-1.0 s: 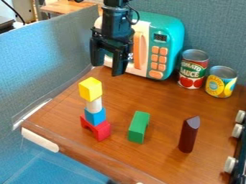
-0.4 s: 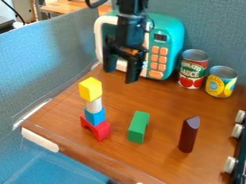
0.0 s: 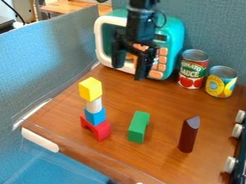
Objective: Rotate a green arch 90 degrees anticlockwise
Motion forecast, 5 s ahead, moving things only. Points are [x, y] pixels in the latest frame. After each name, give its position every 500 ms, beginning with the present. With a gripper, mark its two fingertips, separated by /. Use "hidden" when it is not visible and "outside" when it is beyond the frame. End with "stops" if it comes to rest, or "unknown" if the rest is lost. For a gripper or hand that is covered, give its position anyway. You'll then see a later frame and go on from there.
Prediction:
green arch block: [139, 127] [139, 127] [139, 127] [139, 127] [139, 127] [142, 126] [147, 123] [152, 121] [152, 129] [151, 137] [151, 138]
black robot gripper: [118, 67]/[140, 80] [131, 87]/[158, 98] [124, 106]/[151, 117] [121, 119]/[148, 129] [123, 131]/[151, 138] [126, 133]/[154, 137] [134, 132]/[159, 134] [141, 131]/[164, 132] [147, 140]/[165, 135] [152, 149]/[166, 139] [153, 151]/[166, 140]

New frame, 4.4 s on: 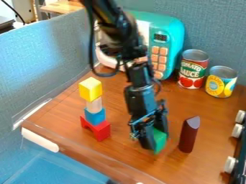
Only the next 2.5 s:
green arch block: [151, 137] [151, 138] [151, 138] [151, 139] [146, 145] [145, 146]
black robot gripper: [151, 149]/[166, 138] [153, 150]/[166, 139] [154, 152]/[167, 140] [155, 153]/[167, 142] [153, 159]/[163, 146] [148, 147]/[165, 130]

